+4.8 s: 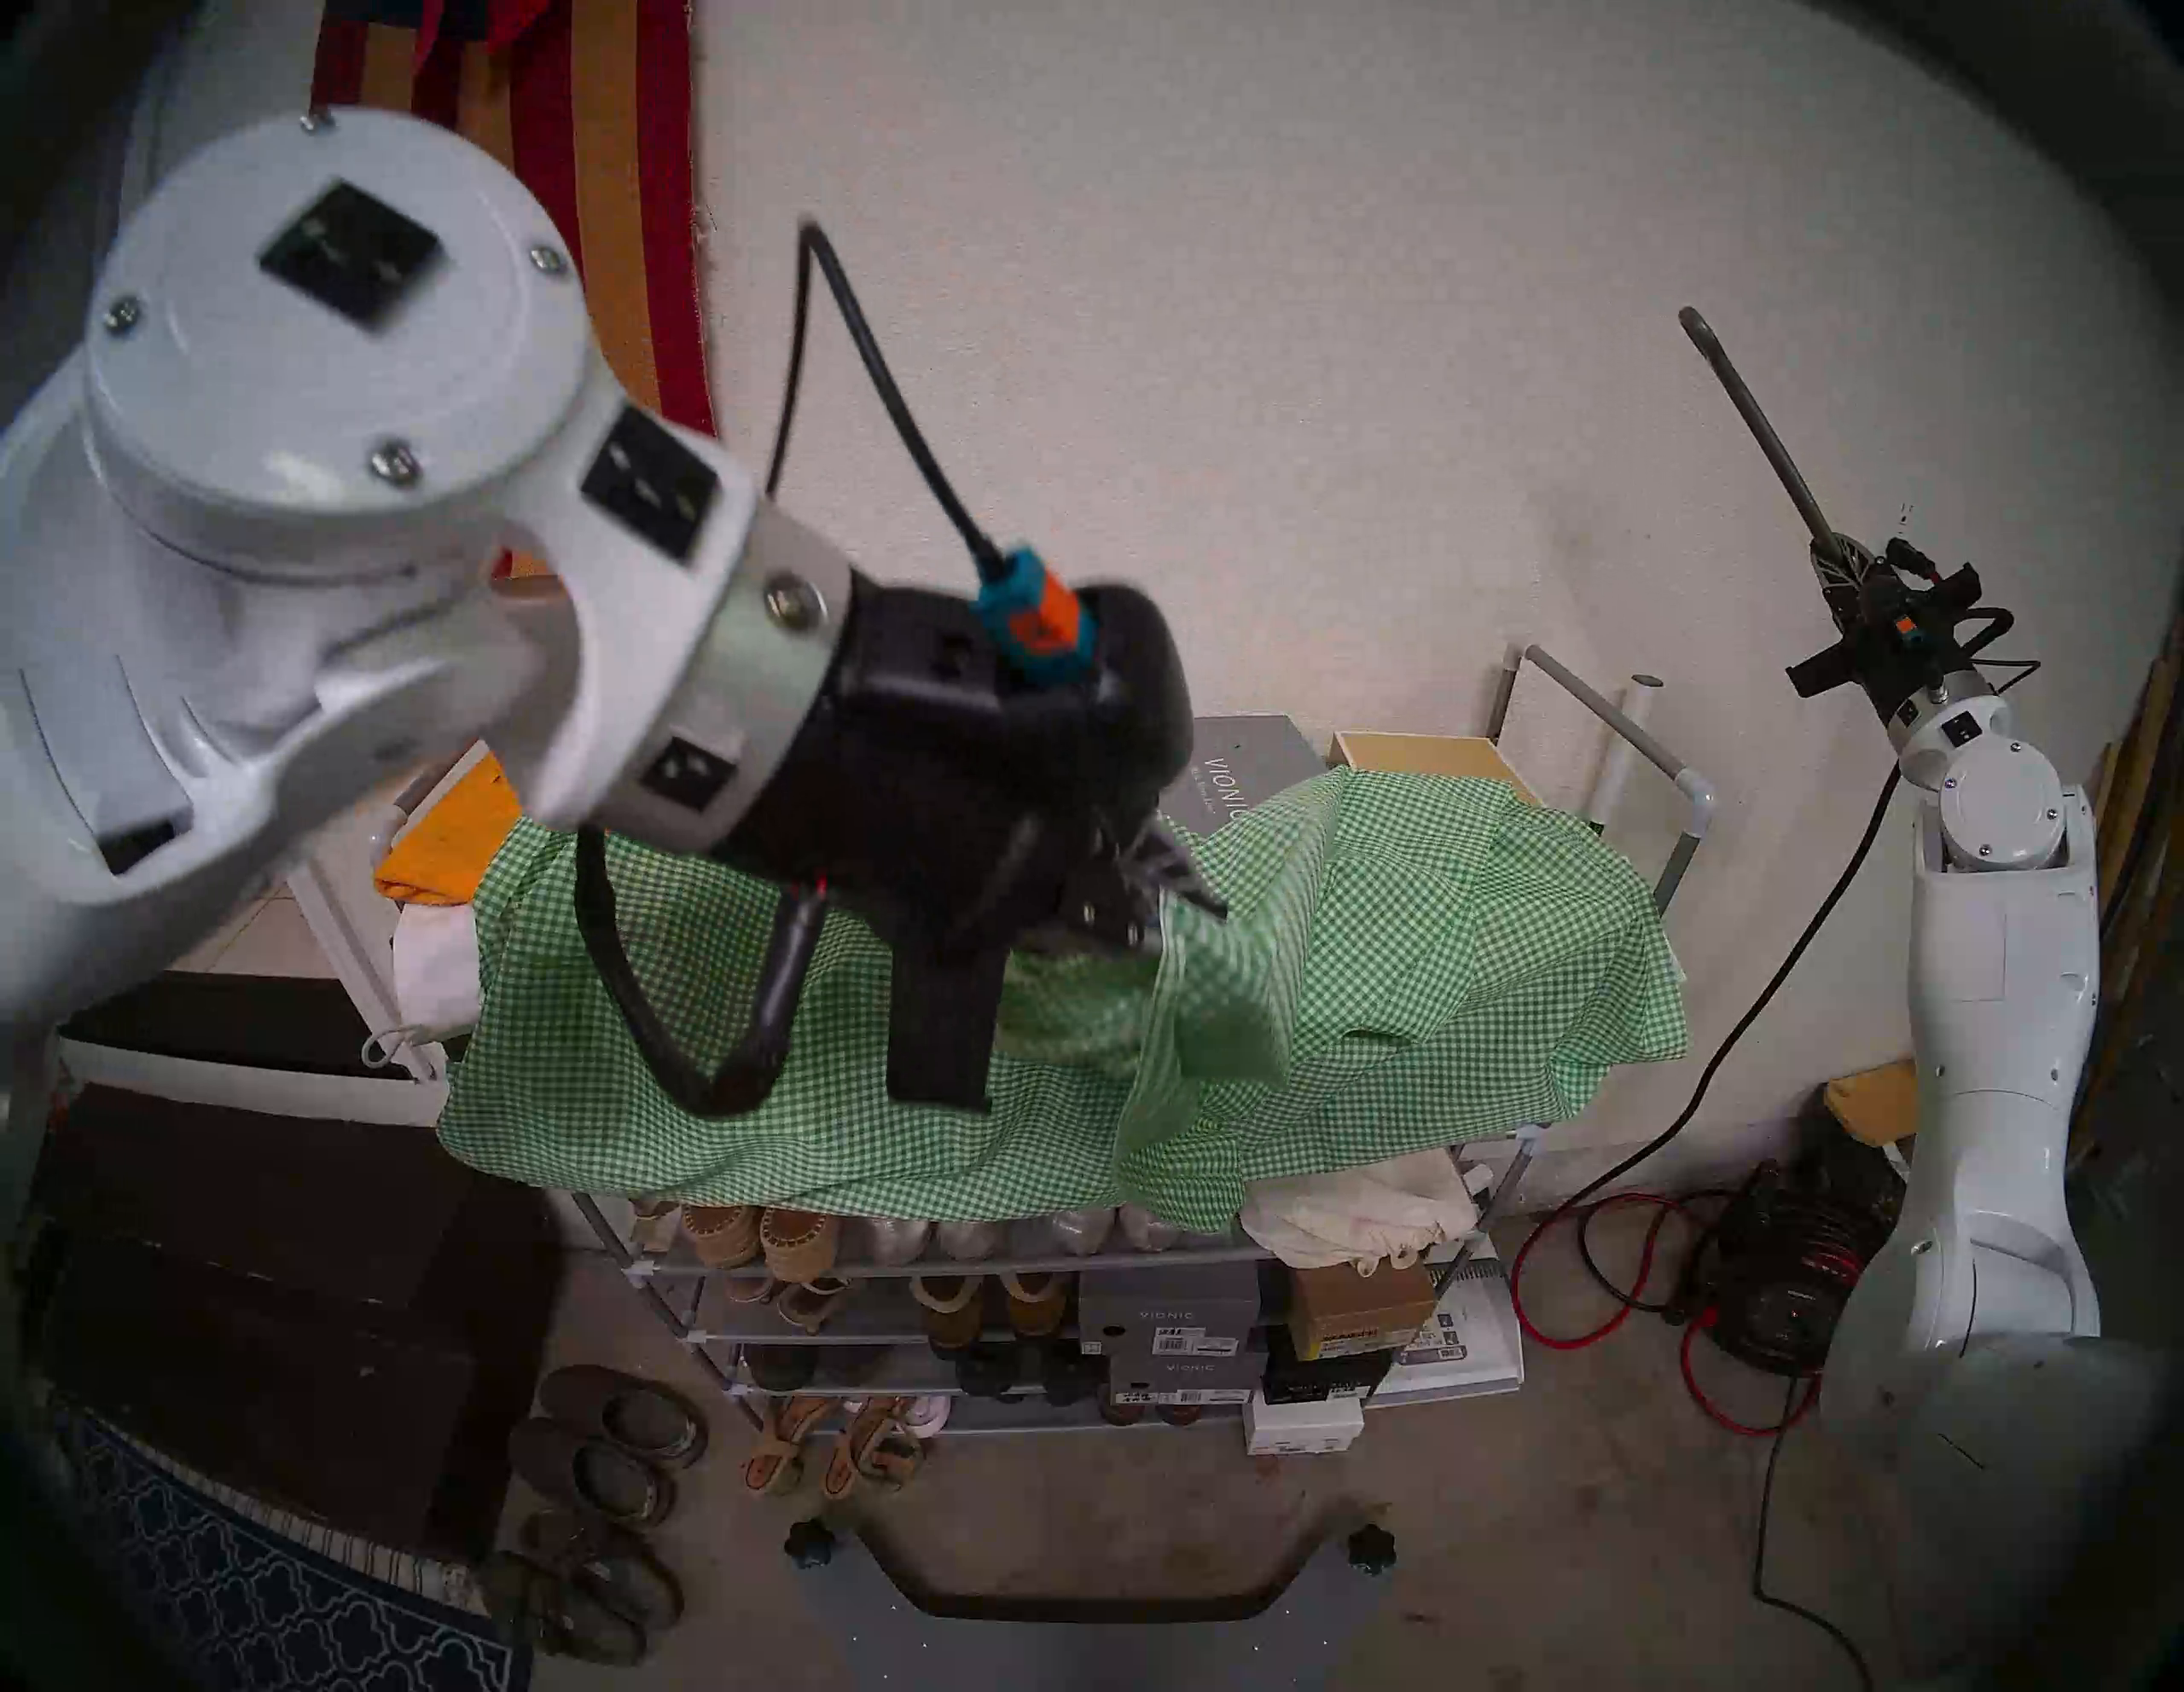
green checkered cloth: [1054, 979] [1050, 1063] [1046, 1147] [1043, 1194] [1041, 1213] [1041, 1230] [1053, 1277] [1057, 1295] [1046, 1312] [1040, 1329] [1049, 1313]
robot's left gripper: [1212, 937]/[1211, 945] [1198, 1341]/[1197, 1348] [1109, 1590]/[1108, 1596] [1032, 1665]/[1032, 1670] [993, 1686]/[993, 1690] outside [922, 1688]/[923, 1690] [932, 1690]/outside [938, 1674]/outside [891, 1638]/outside [741, 1500]/[786, 1574]

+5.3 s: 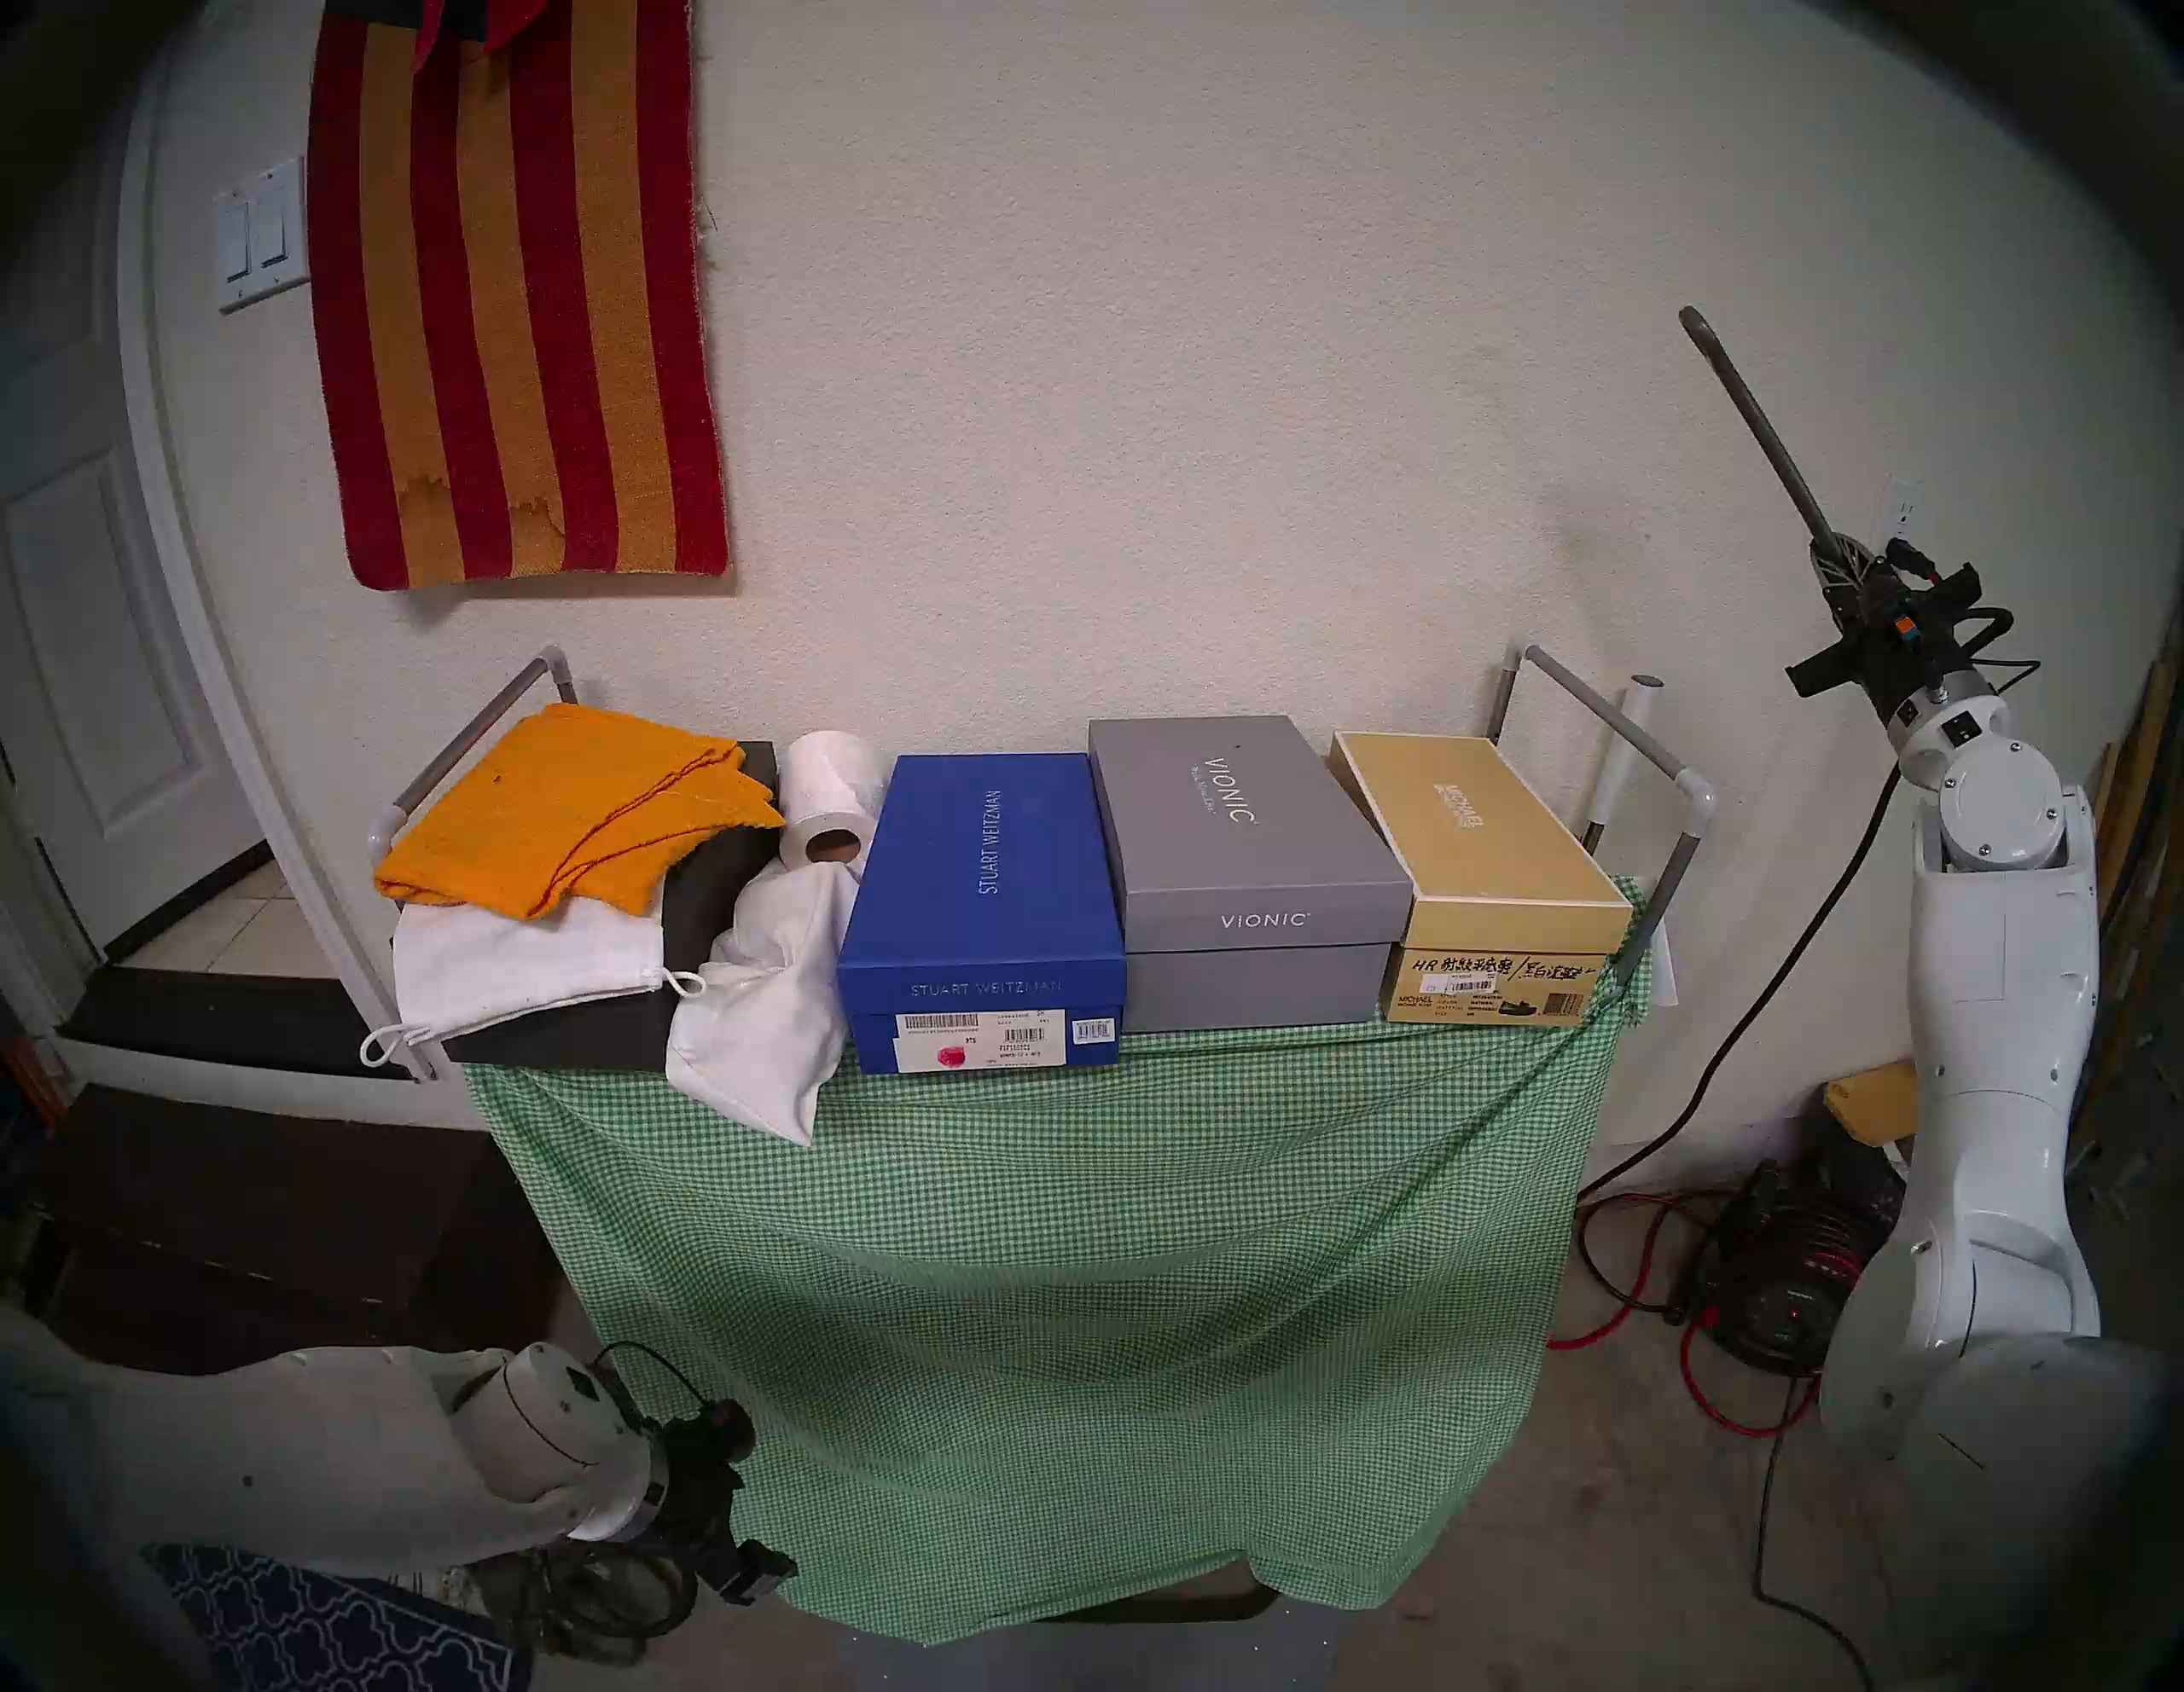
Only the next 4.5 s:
long gray shoehorn: [1792, 478] [1730, 473] [1669, 469] [1642, 440] [1638, 396] [1538, 413] [1424, 520] [1312, 683] [1263, 756] [1252, 771]
robot's left gripper: [740, 1485]/[791, 1560] [707, 1466]/[769, 1541] [679, 1478]/[747, 1552] stops
robot's right gripper: [1835, 533]/[1830, 536] [1804, 515]/[1799, 519] [1695, 503]/[1689, 508] [1712, 485]/[1705, 489] [1655, 440]/[1648, 443] [1652, 408]/[1645, 411] [1427, 566]/[1423, 573] [1345, 677]/[1343, 684] [1293, 738]/[1292, 745] [1283, 758]/[1283, 765]

